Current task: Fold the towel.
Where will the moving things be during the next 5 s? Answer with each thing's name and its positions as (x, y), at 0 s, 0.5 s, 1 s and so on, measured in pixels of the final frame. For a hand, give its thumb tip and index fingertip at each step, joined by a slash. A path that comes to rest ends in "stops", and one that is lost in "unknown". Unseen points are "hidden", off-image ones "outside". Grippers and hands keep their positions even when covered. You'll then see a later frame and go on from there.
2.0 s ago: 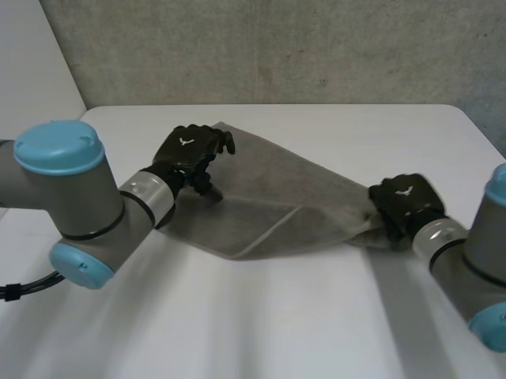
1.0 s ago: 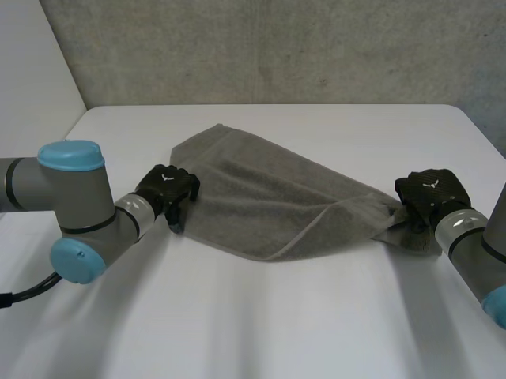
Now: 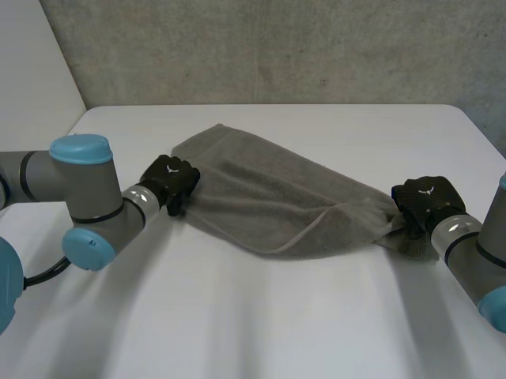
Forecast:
gray towel: (282, 197) (280, 186) (285, 201) (285, 201) (285, 201) (288, 196) (294, 169) (289, 218) (289, 226) (289, 222) (273, 39)
left robot hand: (174, 213)/(188, 199) (162, 141)/(173, 118) (183, 234)/(216, 177) (185, 234)/(210, 194) (187, 229)/(204, 202) (187, 208)/(199, 189) (129, 115)/(142, 92) (164, 211)/(179, 192) (169, 225)/(184, 206) (167, 215)/(181, 196) outside
right robot hand: (414, 235)/(399, 209) (429, 175)/(417, 147) (404, 213)/(390, 188) (404, 221)/(388, 196) (403, 227)/(387, 201) (403, 227)/(387, 201) (444, 178)/(425, 150) (427, 238)/(396, 191) (388, 246)/(360, 209) (372, 221)/(352, 207) outside

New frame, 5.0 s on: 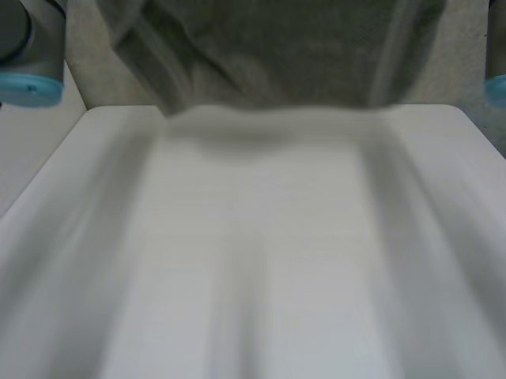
gray towel: (273, 39) (264, 174) (265, 176) (264, 181) (267, 178) (268, 175) (273, 174) (285, 171) (279, 155) (286, 73) (265, 177)
left robot hand: outside (162, 220)/(175, 201) (148, 228)/(164, 212) (149, 242)/(166, 222) (143, 226)/(158, 207) (123, 202)/(133, 183) (120, 197)/(133, 178) (87, 142)/(102, 119) (105, 174)/(120, 155) outside (106, 169)/(122, 148)
right robot hand: outside (384, 199)/(368, 175) (423, 215)/(410, 188) (428, 217)/(415, 191) (440, 207)/(431, 183) (443, 201)/(433, 177) (451, 182)/(440, 158) (469, 138)/(454, 116) (436, 178)/(418, 163) outside (424, 184)/(406, 158)

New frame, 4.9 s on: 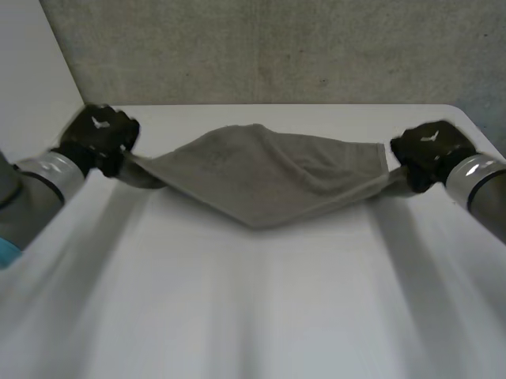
gray towel: (265, 172) (265, 195) (246, 75) (257, 150) (277, 183) (277, 211) (277, 201) (277, 203) (294, 207) (322, 211) (335, 214)
left robot hand: (111, 174)/(126, 152) (86, 153)/(104, 132) outside (104, 190)/(120, 170) (54, 197)/(80, 163) (123, 192)/(139, 171) (139, 174)/(149, 156) (139, 183)/(155, 132) (141, 194)/(160, 128) (145, 208)/(164, 137) (146, 214)/(164, 140)
right robot hand: (418, 189)/(402, 164) (448, 161)/(425, 135) outside (409, 182)/(391, 155) (492, 175)/(470, 142) (426, 190)/(410, 170) (412, 176)/(403, 156) (415, 187)/(399, 138) (440, 200)/(426, 147) (481, 216)/(474, 175) (453, 181)/(444, 150)

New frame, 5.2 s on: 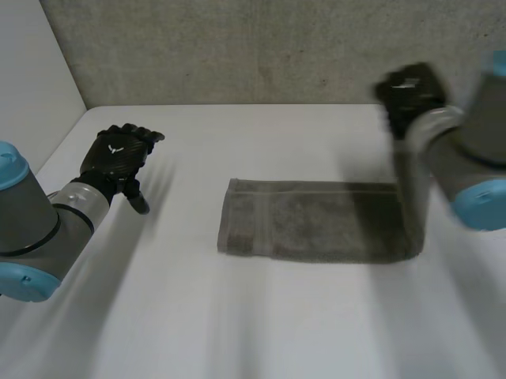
gray towel: (332, 214) (300, 219) (300, 219) (301, 218) (300, 219) (301, 220) (302, 220) (302, 220) (302, 220) (296, 216) (274, 211)
left robot hand: (145, 212)/(163, 137) (145, 213)/(164, 139) (149, 217)/(168, 142) (148, 209)/(166, 132) (148, 200)/(165, 120) (151, 204)/(168, 124) (153, 202)/(171, 121) (159, 204)/(176, 122) (164, 209)/(182, 127) (163, 204)/(180, 121) (167, 181)/(180, 94)
right robot hand: (400, 137)/(385, 109) (257, 220)/(232, 182) (389, 261)/(365, 216) (361, 236)/(339, 202) (350, 233)/(326, 193) (391, 258)/(370, 216) (366, 237)/(343, 193) (369, 244)/(347, 202) (397, 264)/(378, 232) (368, 250)/(348, 219) (265, 208)/(239, 172)

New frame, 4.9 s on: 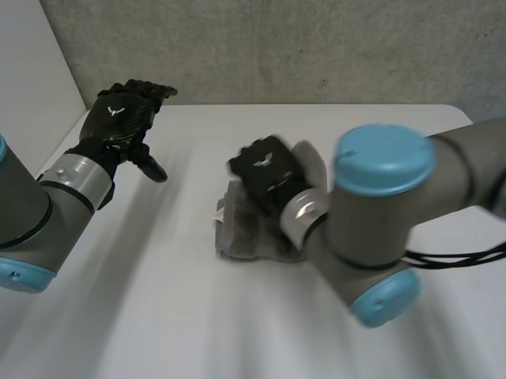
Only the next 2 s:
gray towel: (274, 210) (274, 213) (274, 214) (271, 214) (257, 215)
left robot hand: (163, 179)/(176, 92) (182, 187)/(196, 101) (197, 194)/(213, 109) (195, 194)/(210, 109) (185, 185)/(197, 99)
right robot hand: (263, 207)/(236, 172) (276, 210)/(251, 174) (285, 215)/(262, 179) (268, 230)/(246, 200) (212, 257)/(184, 231)

